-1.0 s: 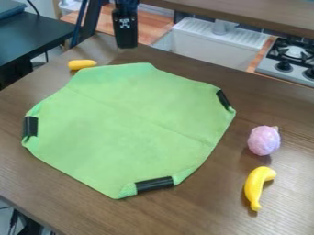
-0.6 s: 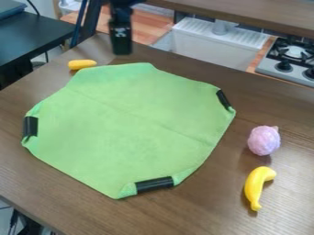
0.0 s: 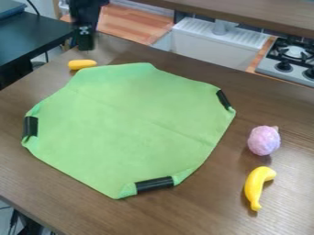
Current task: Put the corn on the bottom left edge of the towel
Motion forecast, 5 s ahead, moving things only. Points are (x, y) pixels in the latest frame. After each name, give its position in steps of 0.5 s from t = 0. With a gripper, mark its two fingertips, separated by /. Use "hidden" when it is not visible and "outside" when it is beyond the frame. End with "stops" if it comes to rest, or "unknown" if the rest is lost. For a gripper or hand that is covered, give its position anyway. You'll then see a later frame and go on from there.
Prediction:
yellow toy corn: (82, 64) (82, 64) (82, 64) (82, 64) (82, 64) (82, 64) (81, 55) (79, 45) (80, 90) (51, 105) (59, 114)
black robot gripper: (86, 50)/(86, 39) (79, 44)/(79, 34) (81, 50)/(80, 40) (83, 56)/(82, 46) (83, 64)/(82, 53) (83, 70)/(82, 61) (82, 60)/(81, 54) (80, 51)/(80, 45) (83, 97)/(82, 90) (53, 115)/(54, 107) (56, 106)/(56, 92)

